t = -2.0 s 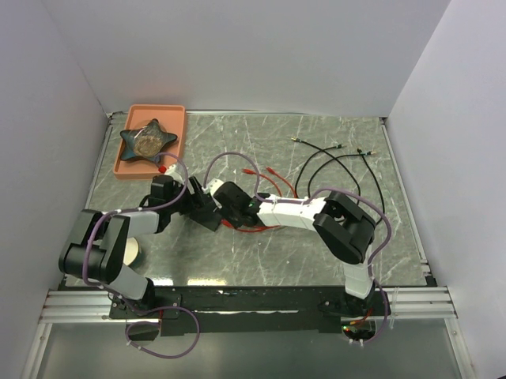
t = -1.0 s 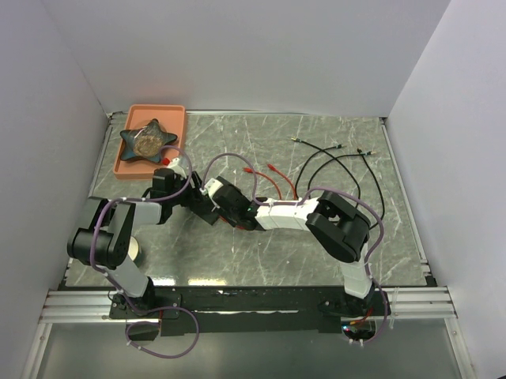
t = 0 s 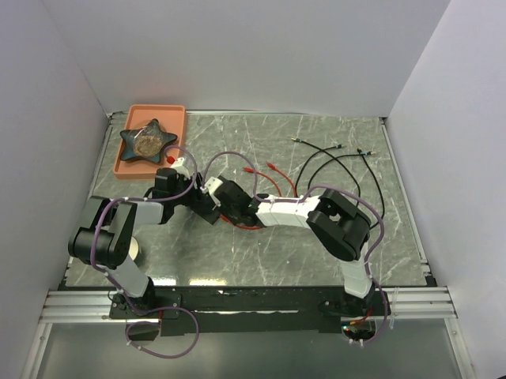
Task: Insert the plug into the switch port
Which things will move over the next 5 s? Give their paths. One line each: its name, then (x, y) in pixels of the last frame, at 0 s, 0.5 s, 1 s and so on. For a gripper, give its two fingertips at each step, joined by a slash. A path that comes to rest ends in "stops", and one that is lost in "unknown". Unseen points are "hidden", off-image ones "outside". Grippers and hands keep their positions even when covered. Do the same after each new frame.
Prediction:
black network switch: (212, 201) (212, 202) (212, 208) (212, 211) stops
black ethernet cable: (349, 189) (349, 189) (349, 189) (349, 189) (349, 189) (349, 189) (349, 189) (349, 189) (349, 191) (349, 194) (335, 191)
robot's left gripper: (203, 196)/(216, 194) (202, 199)/(216, 198) (205, 202)/(219, 203) (204, 205)/(220, 205) (193, 211)/(211, 205) (179, 199)/(199, 193) (175, 203)/(195, 196) (178, 206)/(198, 198) stops
robot's right gripper: (230, 213)/(230, 213) (230, 214)/(230, 214) (231, 220)/(231, 220) (232, 221)/(232, 221) (219, 219)/(229, 207) (226, 202)/(248, 185) (271, 181)/(297, 176) (298, 187)/(317, 191) (302, 194)/(313, 197) (310, 196)/(310, 196) (305, 188)/(305, 188)

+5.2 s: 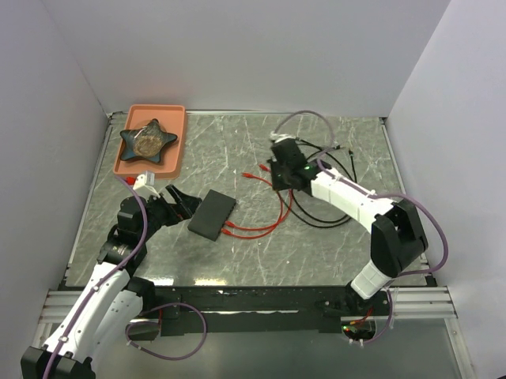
black ethernet cable: (323, 187) (297, 209) (293, 214) (294, 213) (295, 213) (297, 212) (300, 216) (299, 222) (297, 224) (296, 227) (296, 230)
robot's left gripper: (180, 205)/(199, 199) (179, 205)/(198, 198) (178, 205)/(197, 197) (178, 205)/(197, 197) (179, 204)/(198, 196) (179, 204)/(198, 197) (182, 205)/(200, 198) (188, 202)/(204, 197) (185, 199)/(198, 195) (183, 199)/(195, 194) (190, 195)/(198, 195)
robot's right gripper: (277, 183)/(277, 183) (246, 232)/(246, 232) (233, 219)/(251, 203) (233, 186)/(253, 184) (235, 187)/(242, 187) (241, 189)/(241, 189) (233, 192)/(233, 192) (229, 220)/(229, 220) (227, 229)/(227, 229) (227, 230)/(227, 230) (225, 239)/(225, 239)

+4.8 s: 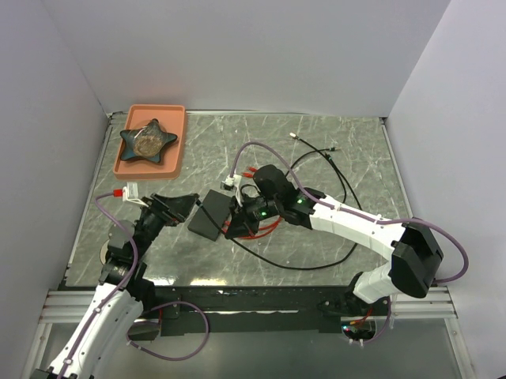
robot's left gripper: (186, 196)/(197, 193) (195, 196)/(196, 196) (193, 196)/(194, 195) (187, 197)/(188, 196) (186, 198)/(187, 198) (187, 198)/(187, 198) (186, 198)/(187, 198) (186, 199)/(187, 198) (187, 198)/(187, 198) (186, 198)/(187, 198) (180, 203)/(190, 193)
robot's right gripper: (225, 236)/(225, 236) (224, 240)/(224, 240) (220, 236)/(229, 219) (187, 221)/(205, 197) (189, 219)/(206, 198) (189, 211)/(197, 203) (190, 207)/(190, 207) (189, 210)/(191, 208) (190, 217)/(195, 211) (192, 210)/(192, 210) (202, 217)/(202, 217)

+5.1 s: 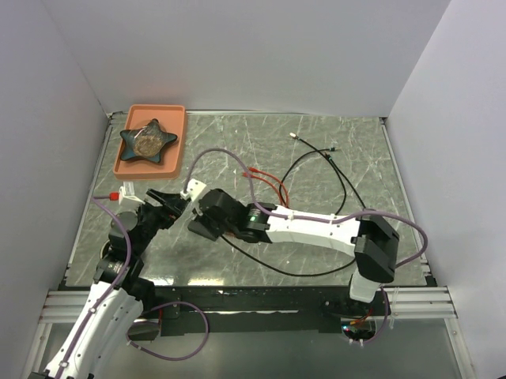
black ethernet cable: (305, 232) (314, 228) (313, 227) (312, 226) (312, 224) (312, 223) (312, 223) (312, 224) (311, 226) (317, 227) (327, 222)
robot's left gripper: (180, 203)/(190, 193) (196, 197)/(204, 194) (212, 203)/(218, 203) (214, 200)/(214, 200) (207, 198)/(208, 198) (206, 199)/(206, 199) (205, 199)/(206, 198) (206, 199)/(206, 199) (205, 199)/(207, 198) (192, 204)/(207, 193) (188, 201)/(207, 189)
robot's right gripper: (207, 221)/(207, 221) (225, 223)/(225, 223) (220, 219)/(220, 219) (215, 215)/(216, 213) (207, 215)/(224, 196) (202, 213)/(214, 199) (203, 214)/(212, 204) (204, 213)/(210, 207) (208, 210)/(208, 210) (221, 213)/(221, 213) (248, 203)/(248, 203)

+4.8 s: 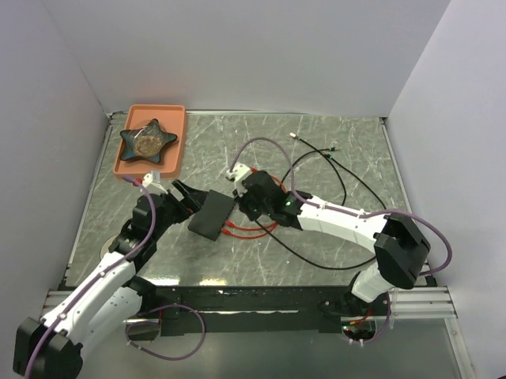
robot's left gripper: (189, 203)/(206, 192) (189, 204)/(207, 193) (197, 205)/(214, 196) (198, 207)/(214, 199) (198, 208)/(213, 201) (199, 208)/(213, 201) (199, 207)/(214, 201) (199, 206)/(212, 201) stops
robot's right gripper: (241, 208)/(242, 208) (248, 211)/(248, 210) (247, 217)/(247, 216) (239, 220)/(240, 220) (239, 220)/(239, 219) (238, 222)/(239, 221) (237, 222)/(237, 221) (235, 221)/(236, 220) stops

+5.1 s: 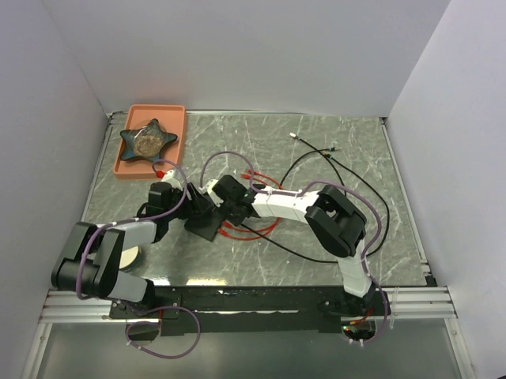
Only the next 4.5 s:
black ethernet cable: (313, 180) (313, 180) (313, 180) (313, 180) (313, 180) (313, 180) (313, 180) (322, 176) (317, 182) (301, 196)
robot's left gripper: (197, 207)/(210, 202) (181, 206)/(199, 197) (171, 195)/(191, 188) (171, 200)/(191, 191) (174, 201)/(194, 194) (177, 200)/(196, 195) stops
robot's right gripper: (232, 221)/(234, 219) (236, 222)/(248, 209) (242, 193)/(264, 179) (287, 145)/(311, 150) (296, 149)/(313, 154) (300, 157)/(313, 160) (297, 158)/(309, 161) (301, 159)/(301, 159) (282, 161)/(282, 161) (252, 201)/(252, 201)

